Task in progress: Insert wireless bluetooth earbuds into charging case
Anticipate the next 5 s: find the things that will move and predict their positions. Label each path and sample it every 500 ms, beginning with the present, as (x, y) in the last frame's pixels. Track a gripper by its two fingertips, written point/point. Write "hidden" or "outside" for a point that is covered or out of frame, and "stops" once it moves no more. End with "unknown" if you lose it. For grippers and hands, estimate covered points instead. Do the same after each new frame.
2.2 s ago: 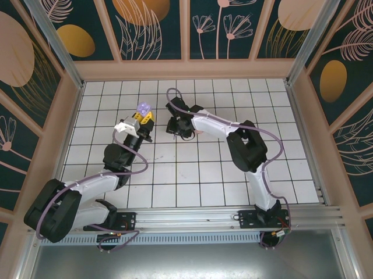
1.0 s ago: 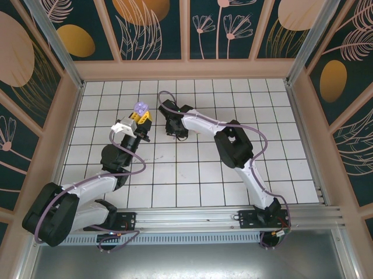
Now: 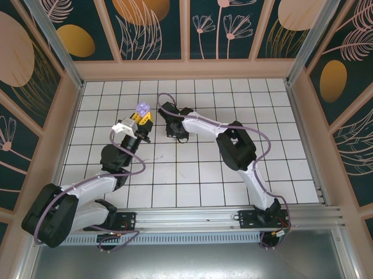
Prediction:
purple charging case: (143, 109) (148, 112) (159, 117) (170, 114) (174, 112) (175, 112) (175, 112) (175, 113) (176, 114) (178, 115) (180, 120)
purple earbud: (174, 137) (176, 130) hidden hidden hidden hidden hidden hidden hidden hidden hidden
robot's left gripper: (143, 109)/(147, 111) (149, 112)/(153, 114) (160, 119)/(163, 121) (171, 113)/(174, 116) (176, 112)/(179, 115) (177, 112)/(180, 115) (177, 112)/(180, 115) (178, 112)/(180, 116) (178, 113)/(181, 117) (179, 113)/(181, 117) (183, 120)/(185, 124)
robot's right gripper: (174, 133)/(176, 133) (179, 118)/(182, 118) (189, 95)/(192, 96) (188, 93)/(191, 93) (180, 103)/(183, 102) (179, 103)/(182, 103) (177, 105)/(180, 104) (178, 104)/(180, 104) (177, 109)/(180, 108) (184, 100)/(196, 98) (184, 97)/(189, 96)

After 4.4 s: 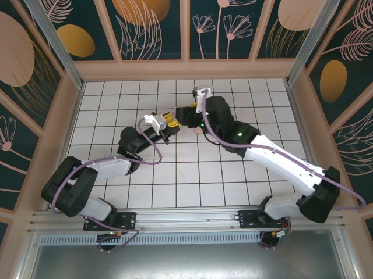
purple charging case: (177, 115) (179, 119) (182, 124) (184, 128) (180, 125) (177, 125) (175, 128) stops
robot's left gripper: (179, 113)/(181, 117) (181, 118)/(183, 121) (184, 123)/(186, 127) (186, 127)/(188, 131) (179, 123)/(182, 126) (174, 126)/(177, 127) (175, 132)/(178, 132) (175, 131)/(178, 131) (171, 131)/(178, 130) (153, 125)/(165, 124) (130, 113)/(150, 112)
robot's right gripper: (178, 107)/(190, 104) (187, 93)/(195, 92) (180, 108)/(180, 107) (184, 122)/(185, 122) (213, 122)/(217, 122) (217, 133)/(224, 134) (221, 131)/(229, 133) (222, 129)/(231, 132) (223, 124)/(235, 128) (223, 120)/(243, 126) (248, 111)/(269, 120)

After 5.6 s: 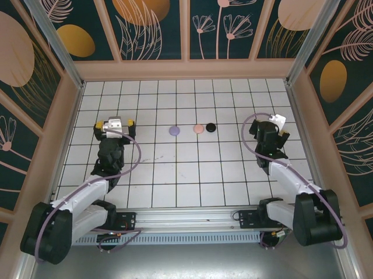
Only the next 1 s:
robot's left gripper: (102, 121)/(125, 118) (100, 133)/(122, 129) (99, 128)/(120, 125)

